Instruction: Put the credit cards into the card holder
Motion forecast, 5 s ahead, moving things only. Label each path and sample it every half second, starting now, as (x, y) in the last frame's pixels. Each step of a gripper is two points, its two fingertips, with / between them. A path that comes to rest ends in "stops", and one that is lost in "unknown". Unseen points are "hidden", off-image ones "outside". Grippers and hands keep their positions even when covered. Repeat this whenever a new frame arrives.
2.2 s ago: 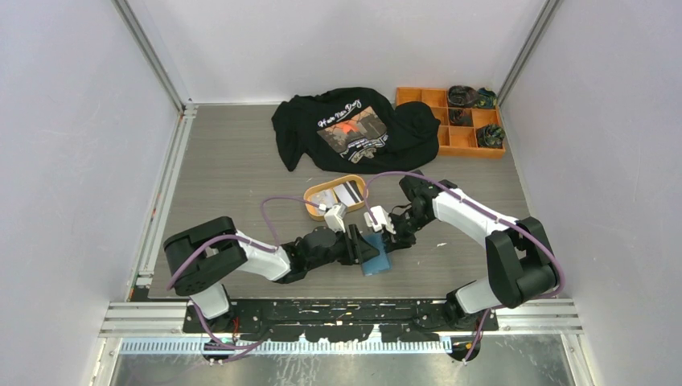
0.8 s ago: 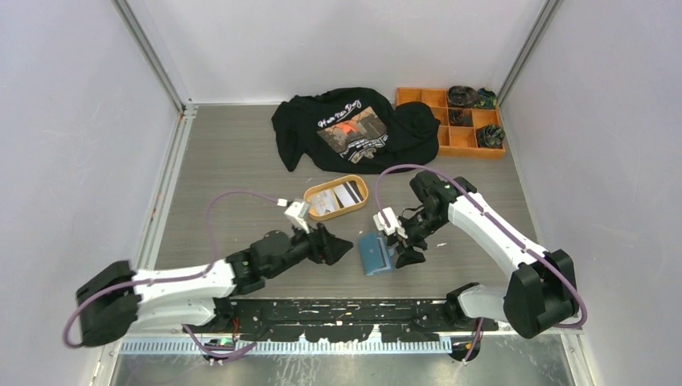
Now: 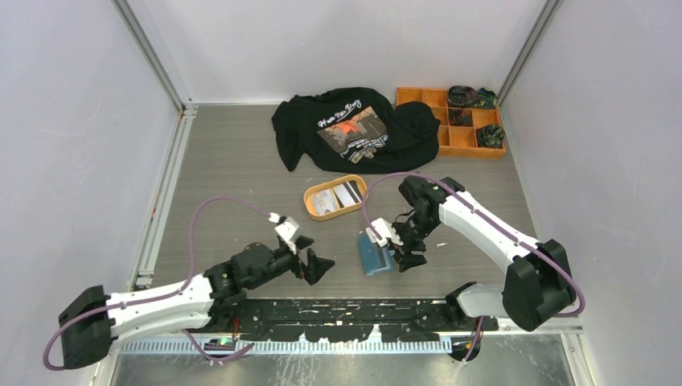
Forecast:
blue card holder: (374, 254) (374, 254) (374, 254) (379, 257) (388, 261) (396, 266) (397, 266) (396, 262) (393, 251) stops
robot's left gripper: (314, 241)/(334, 261) (341, 232)/(352, 241) (353, 232)/(366, 237) (358, 240)/(368, 244) (365, 248)/(371, 250) (374, 255)/(379, 257) (375, 253)/(381, 255) (373, 252)/(379, 253) (367, 254)/(373, 255) (363, 246)/(370, 249) (356, 242)/(367, 249)
robot's right gripper: (400, 270)/(389, 250) (398, 269)/(390, 257) (398, 268)/(390, 257) (398, 266)/(393, 257) (402, 257)/(399, 249) (406, 246)/(406, 233) (410, 285)/(409, 284) (408, 274)/(407, 273) (403, 254)/(402, 248) (398, 250)/(398, 236) (399, 239)/(403, 223)

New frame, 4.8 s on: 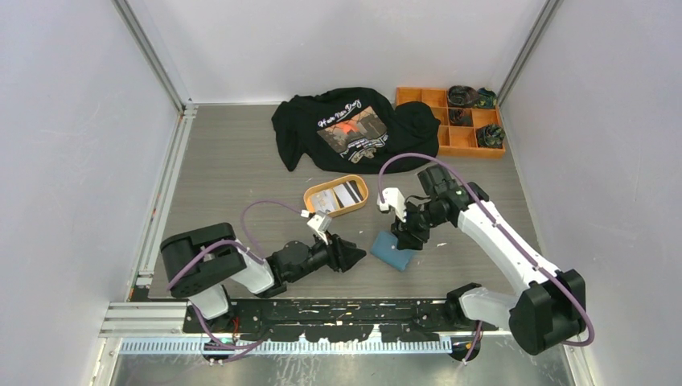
robot's left gripper: (357, 244)/(365, 250) (353, 239)/(364, 246) (349, 232)/(363, 242) (326, 226)/(348, 240) (337, 240)/(356, 251) (350, 234)/(366, 242) (358, 235)/(372, 241) (353, 232)/(367, 238) (370, 238)/(379, 243) (380, 242)/(381, 243) (380, 244)/(380, 244)
robot's right gripper: (398, 247)/(399, 233) (400, 230)/(408, 210) (394, 221)/(405, 199) (394, 224)/(406, 203) (394, 224)/(405, 205) (394, 225)/(407, 209) (395, 225)/(409, 209) (394, 225)/(409, 210) (395, 228)/(409, 215) (398, 233)/(411, 221) (406, 238)/(413, 232)

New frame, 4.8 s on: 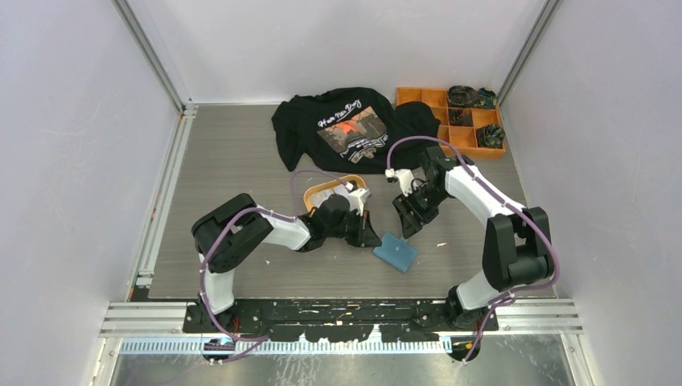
robot's left gripper: (380, 243)/(381, 244) (379, 244)/(380, 244) (379, 244)/(380, 245) (377, 245)/(378, 246) (373, 252)/(374, 252) (368, 254)/(369, 254) (371, 262)/(371, 262) (367, 267)/(368, 267) (369, 260)/(370, 260) (365, 253)/(366, 253) (367, 251)/(367, 250)
robot's right gripper: (405, 236)/(414, 228) (403, 238)/(409, 232) (403, 237)/(407, 233) (405, 235)/(405, 235) (395, 236)/(395, 236) (390, 238)/(390, 238) (392, 243)/(392, 243) (389, 244)/(389, 244) (389, 239)/(389, 239) (387, 241)/(387, 241) (391, 252)/(391, 252)

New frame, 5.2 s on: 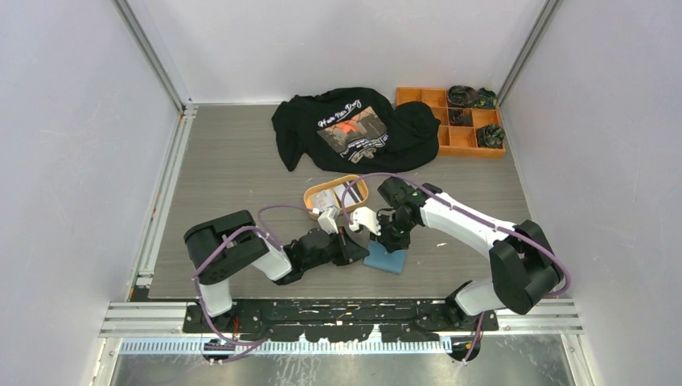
robot's right gripper: (389, 250)/(389, 250) (388, 252)/(388, 251) (388, 253)/(388, 253) (388, 254)/(388, 254) (390, 256)/(390, 256) (391, 254)/(391, 252) (391, 250)/(392, 236) (388, 255)/(389, 238) (386, 248)/(386, 245) stops

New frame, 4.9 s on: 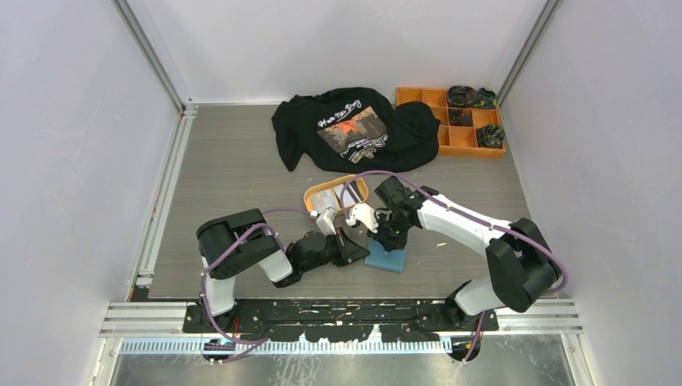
robot's left gripper: (368, 251)/(368, 251) (368, 251)/(368, 251) (368, 251)/(369, 251) (368, 251)/(369, 251) (368, 251)/(368, 251) (368, 251)/(368, 251) (367, 251)/(368, 251) (352, 249)/(358, 249) (310, 217)/(331, 230) (301, 211)/(325, 228) (295, 214)/(319, 233)
robot's right gripper: (387, 249)/(387, 249) (386, 251)/(386, 251) (385, 252)/(385, 252) (385, 253)/(385, 253) (386, 253)/(386, 253) (386, 254)/(386, 254) (387, 259)/(387, 258) (393, 244)/(401, 217) (402, 195)/(429, 176) (413, 175)/(443, 161) (412, 175)/(441, 165)

